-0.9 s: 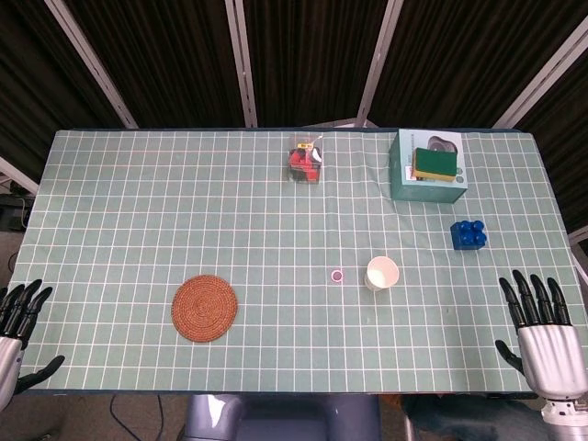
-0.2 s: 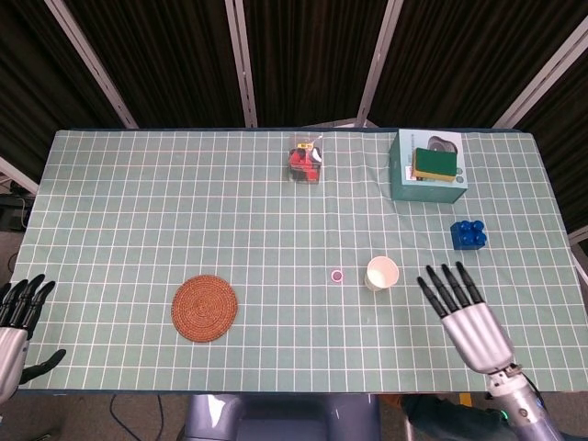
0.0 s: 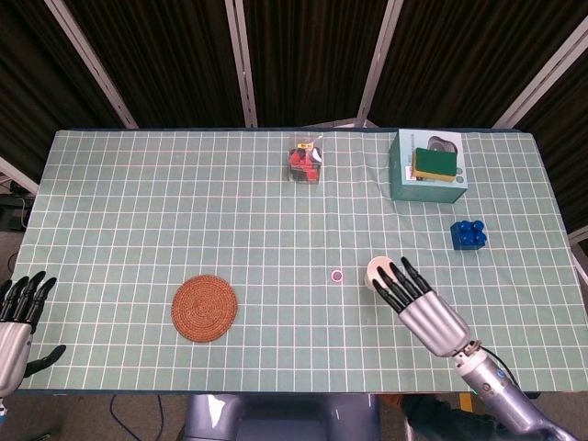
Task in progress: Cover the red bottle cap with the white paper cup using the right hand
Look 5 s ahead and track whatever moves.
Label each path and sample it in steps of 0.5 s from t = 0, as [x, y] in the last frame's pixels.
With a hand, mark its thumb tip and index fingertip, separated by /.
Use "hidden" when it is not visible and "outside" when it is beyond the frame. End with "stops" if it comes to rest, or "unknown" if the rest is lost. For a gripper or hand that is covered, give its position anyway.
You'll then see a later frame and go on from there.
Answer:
white paper cup: [381, 274] [381, 274] [383, 272] [392, 273] [387, 272] [383, 270] [386, 277] [392, 284] [403, 287] stops
right robot hand: [413, 315]/[374, 281] [386, 307]/[338, 288] [408, 294]/[354, 280] [413, 284]/[363, 274] [402, 283]/[362, 264] [393, 283]/[368, 250] [395, 288]/[371, 252] [396, 295]/[367, 261] [396, 303]/[355, 277] [398, 304]/[357, 283] [398, 303]/[364, 285]

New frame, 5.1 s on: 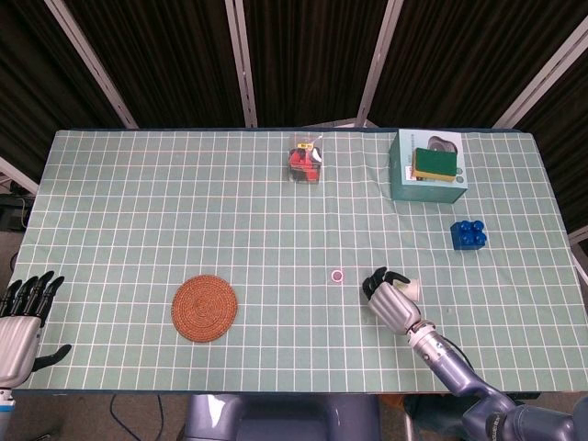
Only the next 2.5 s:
white paper cup: [401, 291] [393, 285] [347, 263] [318, 258] [323, 261] [338, 269]
right robot hand: [398, 303]/[366, 285] [386, 298]/[356, 272] [345, 275]/[328, 242] [314, 269]/[300, 235] [320, 272]/[305, 239] [331, 279]/[315, 243]

